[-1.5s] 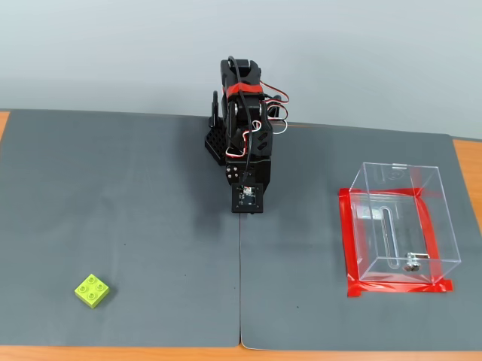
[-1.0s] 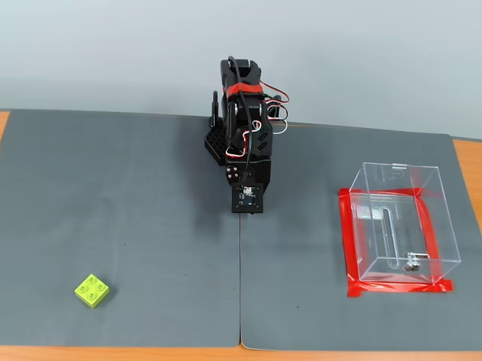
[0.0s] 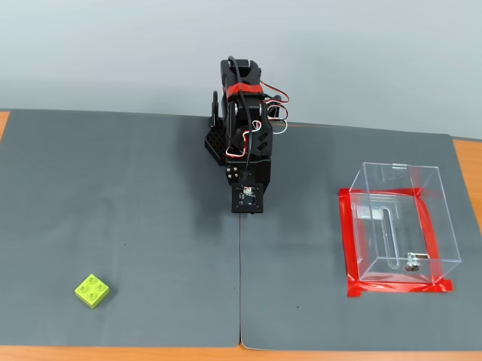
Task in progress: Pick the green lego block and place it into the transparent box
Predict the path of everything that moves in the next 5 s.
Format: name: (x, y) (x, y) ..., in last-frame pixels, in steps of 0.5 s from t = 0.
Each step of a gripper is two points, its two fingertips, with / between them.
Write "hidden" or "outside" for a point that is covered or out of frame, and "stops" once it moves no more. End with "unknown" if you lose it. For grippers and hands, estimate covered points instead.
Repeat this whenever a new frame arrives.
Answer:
gripper: (249, 218)/(248, 218) (249, 218)/(248, 218) (249, 218)/(249, 218) (249, 214)/(249, 214) (230, 218)/(230, 218) (174, 230)/(174, 230) (122, 244)/(122, 243) (99, 268)/(99, 268) (78, 279)/(78, 279) (92, 292)/(70, 276) (100, 296)/(77, 280)

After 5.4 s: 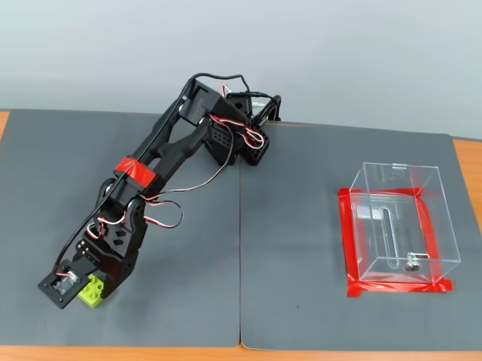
green lego block: (92, 291) (92, 291) (93, 291) (90, 290) (89, 291) (84, 288) (108, 265) (169, 254) (278, 236) (397, 216) (395, 216)
gripper: (98, 302)/(76, 286) (99, 305)/(77, 289) (102, 306)/(80, 290) (98, 303)/(78, 286) (98, 303)/(88, 294) (97, 302)/(86, 294) (113, 276)/(100, 268) (172, 264)/(154, 259) (312, 257)/(294, 260) (406, 218)/(395, 227) (419, 195)/(413, 205)

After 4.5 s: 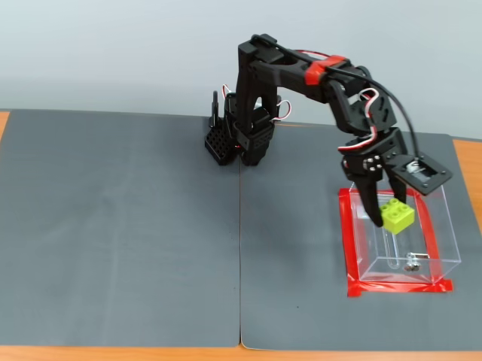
green lego block: (397, 216) (395, 216) (394, 216) (400, 235) (407, 254) stops
gripper: (406, 218)/(395, 227) (419, 195)/(413, 205) (417, 189)/(412, 200) (416, 191)/(404, 214) (407, 188)/(406, 190) (318, 209)/(318, 209) (254, 190)/(253, 190) (249, 207)/(249, 207) (244, 228)/(243, 228) (236, 215)/(236, 215) (237, 215)/(236, 215)

